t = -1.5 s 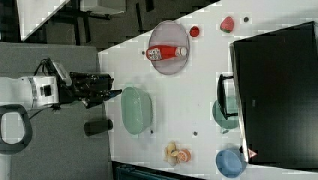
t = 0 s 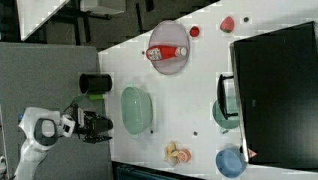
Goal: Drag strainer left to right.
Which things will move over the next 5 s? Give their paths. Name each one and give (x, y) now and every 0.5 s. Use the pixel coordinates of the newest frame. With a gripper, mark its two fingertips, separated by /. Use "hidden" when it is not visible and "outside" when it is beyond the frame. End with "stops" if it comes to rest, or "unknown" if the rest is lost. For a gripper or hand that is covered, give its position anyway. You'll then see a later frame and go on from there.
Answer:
green oval strainer: (137, 110) (137, 110) (137, 110) (139, 111) (142, 112) (148, 112) (163, 109) (174, 107) (182, 106) (189, 105) (189, 105)
black robot gripper: (106, 118)/(112, 138) (121, 113)/(125, 133) (136, 107)/(138, 128) (142, 102)/(144, 123) (145, 100)/(148, 120) (152, 100)/(154, 121) (169, 97)/(170, 120) (181, 94)/(182, 118) (191, 91)/(192, 116) (201, 89)/(202, 114) (175, 91)/(180, 113)

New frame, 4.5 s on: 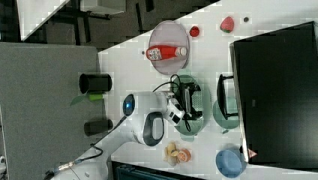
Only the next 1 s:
black robot gripper: (201, 89)/(202, 114) (177, 91)/(182, 113) (129, 89)/(140, 109)

